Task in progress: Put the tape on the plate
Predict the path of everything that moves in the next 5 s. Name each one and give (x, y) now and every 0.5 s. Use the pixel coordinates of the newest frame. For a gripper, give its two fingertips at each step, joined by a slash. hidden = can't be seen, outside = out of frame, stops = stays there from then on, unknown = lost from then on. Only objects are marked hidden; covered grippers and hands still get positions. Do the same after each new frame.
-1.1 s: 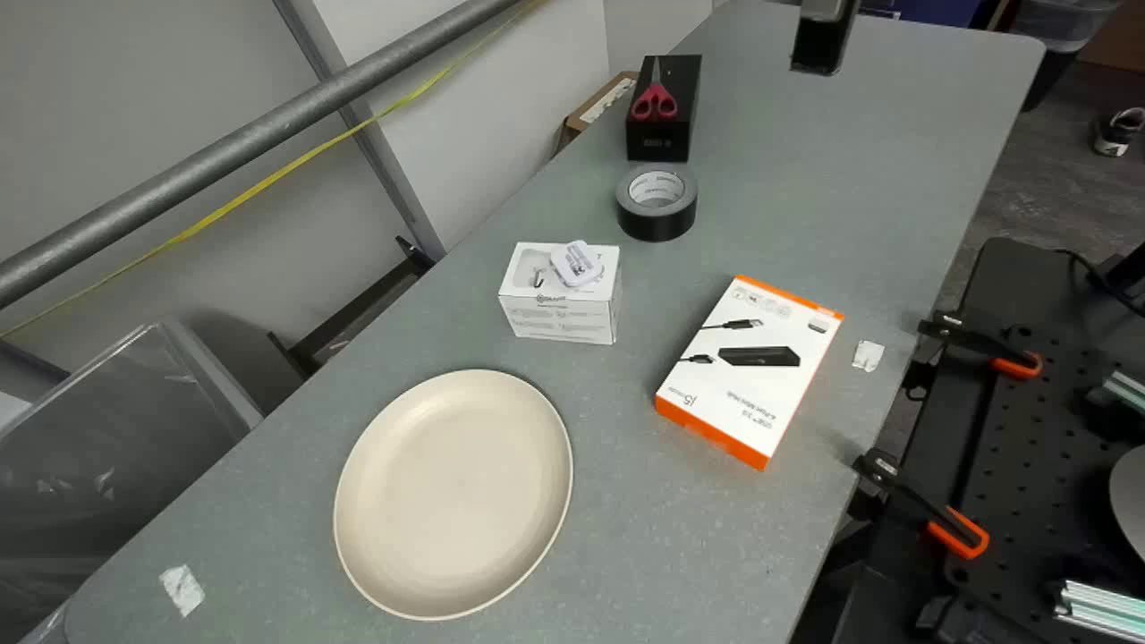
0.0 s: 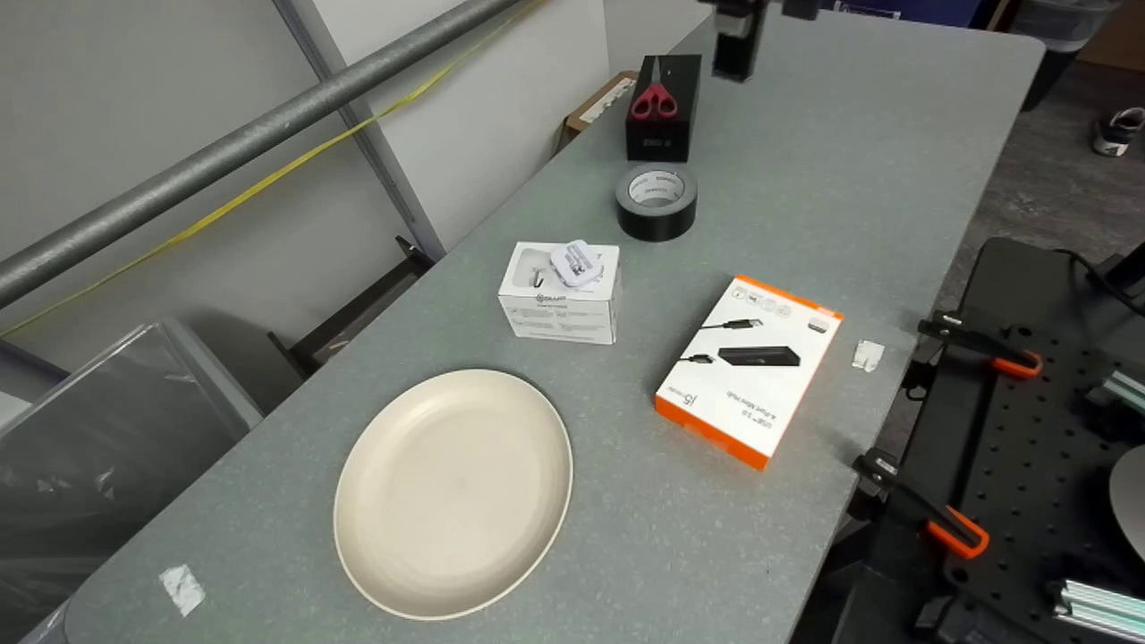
roll of dark gray duct tape: (657, 202) (657, 202) (657, 202) (657, 202) (657, 202) (654, 202) (639, 194) (596, 141) (513, 166) (515, 182) (476, 236)
black two-finger gripper: (732, 77)/(800, 16) (656, 134)/(722, 89) (627, 149)/(694, 109) (599, 198)/(664, 163) (590, 227)/(649, 197) (593, 222)/(641, 197) (601, 207)/(622, 192) (556, 153)/(576, 136) (469, 197)/(488, 168) (470, 218)/(491, 184) (436, 283)/(454, 241)

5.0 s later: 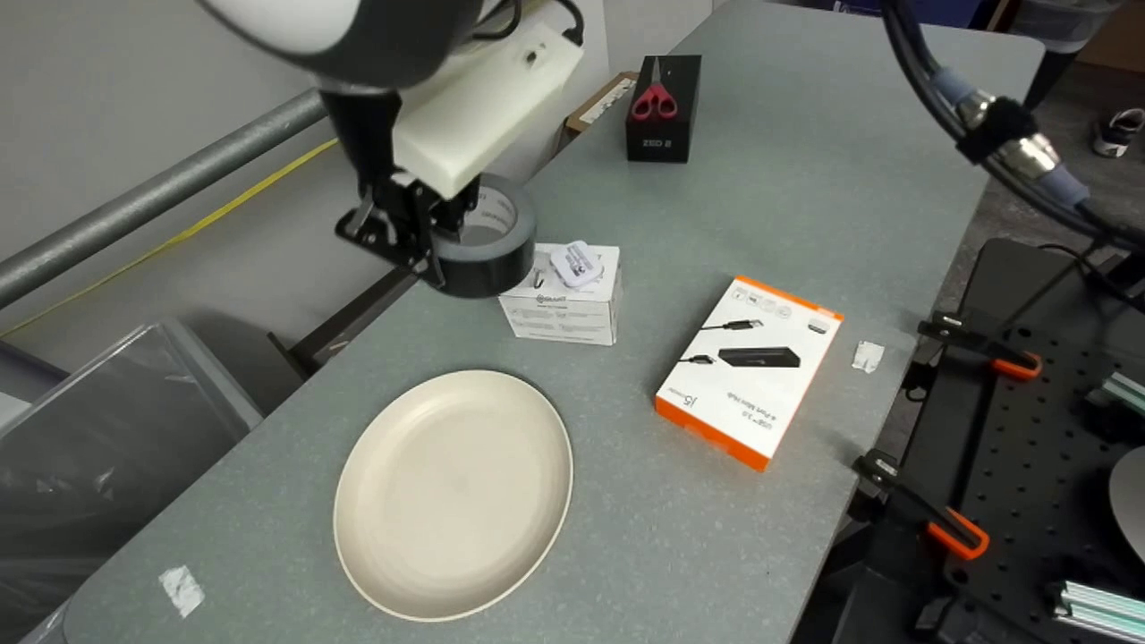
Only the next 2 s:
roll of dark gray duct tape: (476, 236) (413, 379) (458, 422) (450, 441) (442, 459)
black two-finger gripper: (436, 283)/(454, 241) (380, 441)/(394, 397) (436, 479)/(446, 440) (419, 497)/(431, 462) (402, 515)/(416, 483)

